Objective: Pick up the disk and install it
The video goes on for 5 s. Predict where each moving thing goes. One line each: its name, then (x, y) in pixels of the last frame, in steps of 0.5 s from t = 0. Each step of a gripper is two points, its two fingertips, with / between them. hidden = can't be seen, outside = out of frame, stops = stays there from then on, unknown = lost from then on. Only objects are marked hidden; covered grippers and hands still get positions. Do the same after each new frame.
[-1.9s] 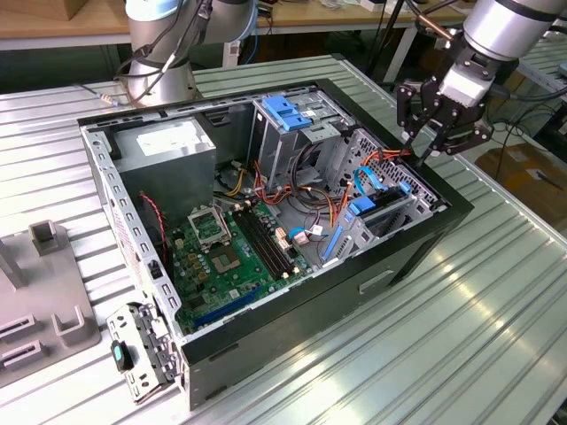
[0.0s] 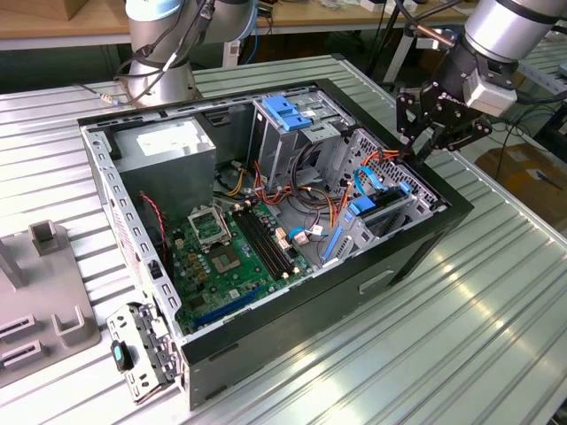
gripper: (402, 152)/(419, 158) (404, 151)/(420, 157) (403, 151)/(419, 156) (402, 152)/(418, 155) (400, 147)/(415, 150) (403, 145)/(418, 148) stops

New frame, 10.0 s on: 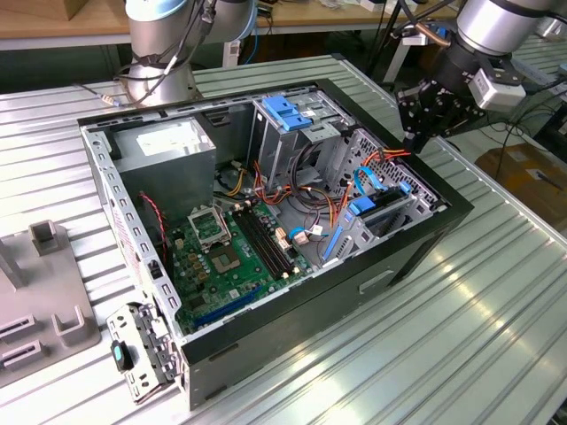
gripper: (407, 145)/(416, 146) (407, 145)/(416, 146) (408, 145)/(416, 146) (408, 145)/(416, 146) (410, 146)/(415, 146) (411, 146)/(414, 146) (411, 145)/(415, 145) (415, 138)/(419, 139) (419, 133)/(422, 133) stops

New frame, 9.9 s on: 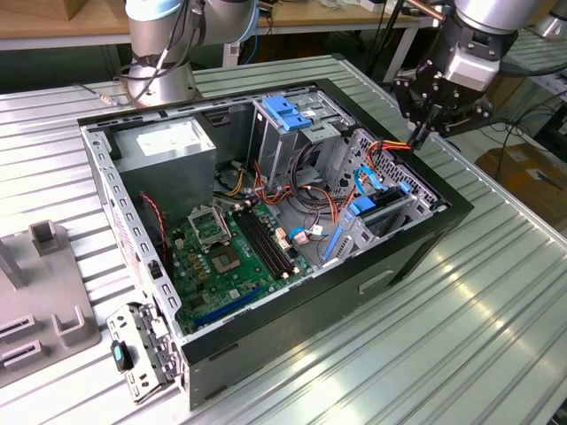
black SATA power cable connector: (413, 148) (413, 148) (413, 149) (413, 149) (414, 150) (414, 151) (412, 153) (409, 154) (407, 156) (401, 158) (396, 160)
gripper: (413, 141)/(418, 142) (415, 142)/(419, 143) (415, 142)/(419, 144) (415, 142)/(419, 144) (416, 143)/(420, 145) (417, 145)/(421, 147) (418, 146)/(422, 149) (418, 148)/(422, 151) (413, 150)/(416, 153) (405, 152)/(408, 155) (402, 154)/(405, 157)

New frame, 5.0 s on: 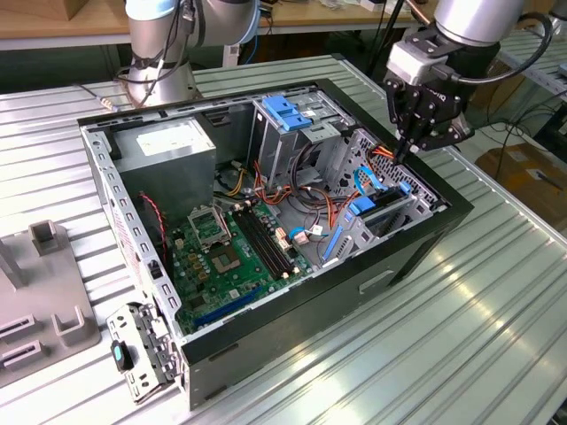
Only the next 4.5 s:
black SATA power cable connector: (396, 160) (392, 168) (392, 172) (392, 174) (391, 176) (391, 179) (391, 183) (392, 185) stops
gripper: (402, 154)/(405, 157) (399, 160)/(402, 163) (398, 166)/(401, 169) (398, 166)/(401, 169) (398, 167)/(401, 170) (395, 172)/(398, 175) (395, 175)/(398, 178) stops

